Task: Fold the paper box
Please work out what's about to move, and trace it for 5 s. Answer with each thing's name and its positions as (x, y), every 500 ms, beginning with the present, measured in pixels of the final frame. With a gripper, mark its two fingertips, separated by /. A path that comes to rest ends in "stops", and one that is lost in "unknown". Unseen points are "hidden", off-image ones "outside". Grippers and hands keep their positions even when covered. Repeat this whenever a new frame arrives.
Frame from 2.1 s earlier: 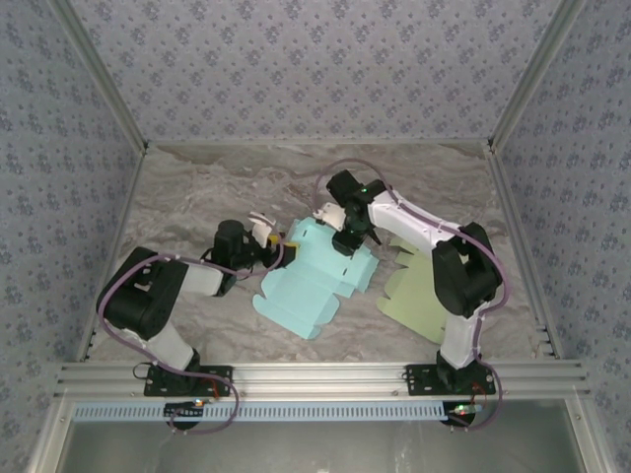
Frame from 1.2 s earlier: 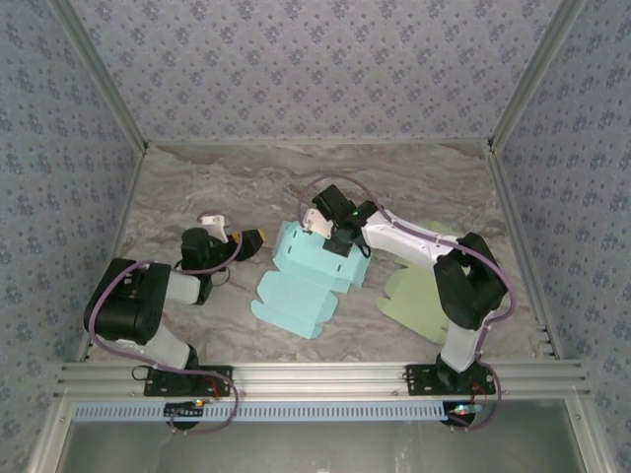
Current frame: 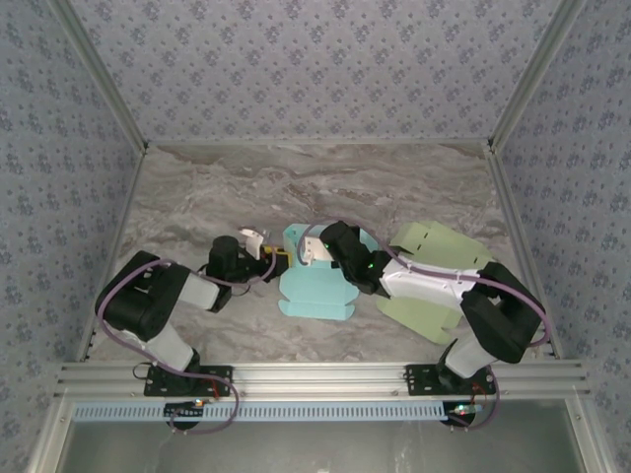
light blue paper box: (324, 268) (321, 272) (317, 277) (314, 276) (314, 271) (314, 268) (315, 265) (310, 269) (308, 267) (307, 265) (312, 272)
robot's left gripper: (283, 251)/(291, 255) (284, 251)/(291, 255) (276, 254)/(289, 259) (268, 250)/(283, 255) (250, 244)/(269, 247) (252, 239)/(270, 242) (273, 243)/(285, 248) (279, 241)/(287, 243) (284, 237)/(289, 238) (296, 231)/(298, 232) (306, 236)/(308, 237)
robot's right gripper: (337, 231)/(337, 231) (334, 239)/(334, 239) (327, 245)/(327, 245) (325, 245)/(325, 245) (328, 234)/(328, 234) (326, 234)/(326, 234) (325, 233)/(325, 233) (319, 240)/(319, 240) (321, 248)/(321, 247) (336, 252)/(342, 234) (344, 195)/(357, 194)

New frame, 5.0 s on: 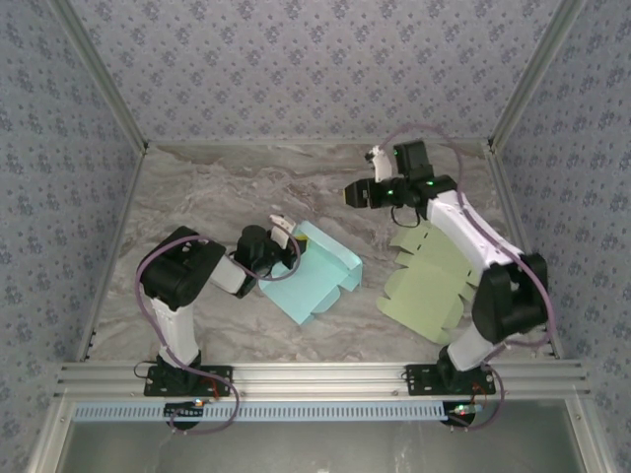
light blue paper box: (312, 272) (314, 277) (312, 277) (312, 275) (312, 273) (314, 277) (312, 276) (314, 273) (318, 271) (312, 266) (305, 261)
robot's left gripper: (306, 236)/(308, 237) (309, 243)/(312, 245) (308, 243)/(311, 245) (300, 238)/(310, 245) (297, 234)/(307, 241) (305, 235)/(307, 236) (301, 232)/(309, 236) (306, 233)/(308, 234) (309, 232)/(311, 233) (292, 231)/(294, 232) (282, 234)/(283, 234)
robot's right gripper: (343, 196)/(357, 195) (315, 235)/(327, 237) (308, 234)/(322, 236) (306, 235)/(319, 238) (307, 238)/(319, 241) (308, 236)/(319, 241) (309, 235)/(321, 240) (310, 233)/(322, 238) (317, 233)/(330, 238) (340, 220)/(356, 218) (356, 244)/(375, 234)

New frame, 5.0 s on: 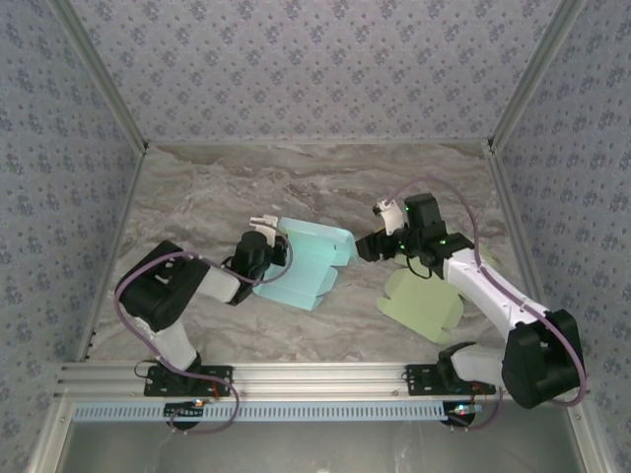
light blue paper box: (305, 261) (298, 239) (299, 239) (301, 239) (302, 243) (303, 249) (304, 253) (304, 255) stops
robot's right gripper: (357, 244)/(375, 234) (354, 264)/(372, 242) (340, 237)/(358, 217) (330, 232)/(347, 214) (344, 246)/(357, 224) (361, 230)/(371, 210) (344, 220)/(362, 212) (338, 228)/(350, 224) (329, 230)/(339, 228) (339, 227)/(350, 226) (330, 233)/(342, 231)

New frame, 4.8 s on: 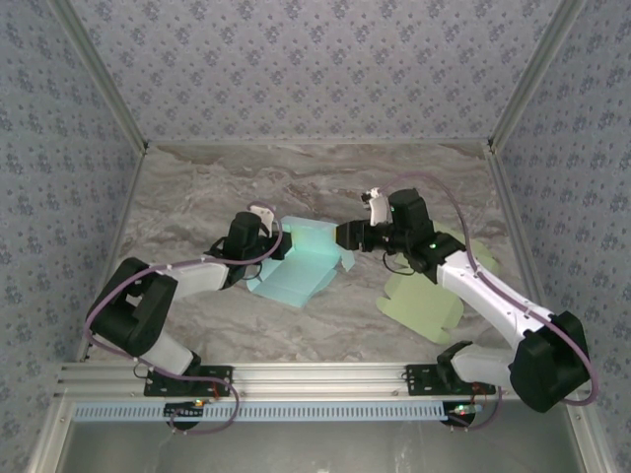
light blue paper box: (303, 259) (302, 256) (301, 255) (302, 251) (302, 250) (301, 252) (301, 250) (305, 249) stops
robot's right gripper: (333, 233)/(345, 231) (332, 233)/(344, 230) (333, 239)/(340, 235) (328, 239)/(336, 234) (332, 236)/(339, 233) (321, 244)/(326, 241) (317, 247)/(326, 239) (351, 233)/(361, 224) (341, 234)/(347, 230) (333, 228)/(341, 224) (327, 222)/(334, 219)

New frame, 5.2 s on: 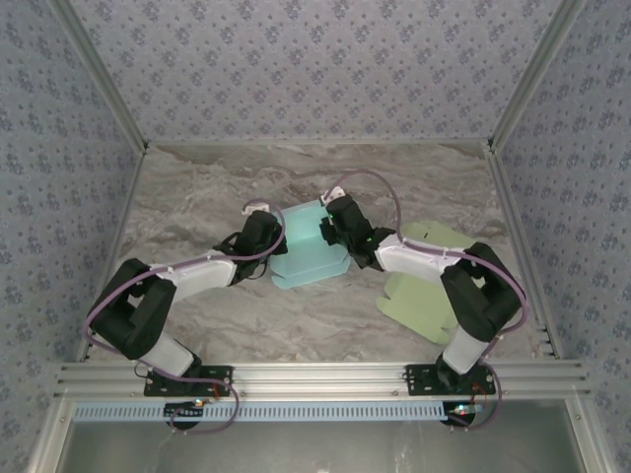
light blue paper box: (309, 244) (325, 256) (325, 267) (318, 277) (312, 287) (312, 291) (315, 292) (318, 297) (314, 293) (309, 287) (309, 281)
robot's left gripper: (278, 234)/(280, 234) (272, 231)/(300, 225) (262, 232)/(286, 226) (287, 244)/(298, 242) (297, 239)/(301, 238) (303, 238)/(306, 238) (305, 239)/(308, 239) (302, 246)/(305, 246) (304, 240)/(307, 240) (308, 234)/(311, 233) (296, 240)/(307, 241)
robot's right gripper: (328, 218)/(332, 217) (331, 221)/(333, 220) (323, 248)/(324, 245) (306, 263)/(308, 259) (303, 255)/(307, 249) (305, 253)/(312, 244) (310, 260)/(318, 248) (307, 254)/(312, 248) (308, 246)/(310, 243) (310, 238)/(314, 235) (313, 232)/(320, 228)

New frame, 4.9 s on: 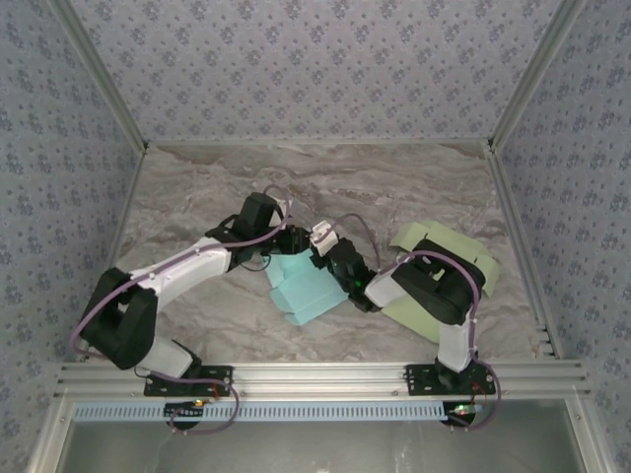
light blue paper box: (308, 281) (314, 279) (321, 272) (320, 272) (319, 271) (318, 271) (310, 273) (302, 275) (301, 276) (302, 276) (309, 276)
robot's left gripper: (302, 241)/(309, 241) (265, 240)/(284, 242) (262, 260)/(283, 267) (274, 256)/(293, 267) (283, 245)/(300, 257) (290, 241)/(298, 246) (292, 237)/(296, 240) (291, 237)/(292, 238) (291, 238)/(293, 238) (289, 243)/(300, 250) (287, 247)/(300, 255)
robot's right gripper: (311, 232)/(318, 228) (321, 238)/(327, 234) (336, 235)/(342, 232) (343, 239)/(354, 236) (359, 224)/(379, 203) (358, 248)/(359, 221) (342, 264)/(341, 239) (338, 274)/(344, 249) (327, 268)/(338, 249) (330, 271)/(338, 260) (336, 273)/(345, 263)

